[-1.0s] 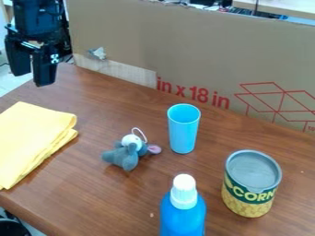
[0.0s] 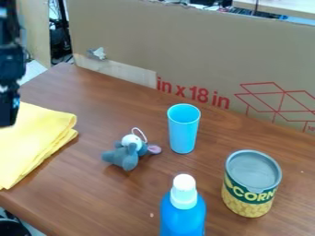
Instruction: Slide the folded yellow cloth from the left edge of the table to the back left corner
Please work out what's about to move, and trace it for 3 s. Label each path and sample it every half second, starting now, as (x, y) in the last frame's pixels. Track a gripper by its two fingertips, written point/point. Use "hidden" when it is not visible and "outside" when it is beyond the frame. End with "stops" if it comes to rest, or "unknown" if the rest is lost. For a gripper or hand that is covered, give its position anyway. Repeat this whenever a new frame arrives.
folded yellow cloth: (12, 143) (14, 142) (28, 135) (58, 109) (73, 94) stops
robot gripper: (0, 115)/(4, 125) (1, 141)/(9, 148) (4, 136)/(25, 143) (40, 111)/(58, 116) (58, 95)/(76, 101) (51, 75)/(72, 79) (29, 54)/(52, 63)

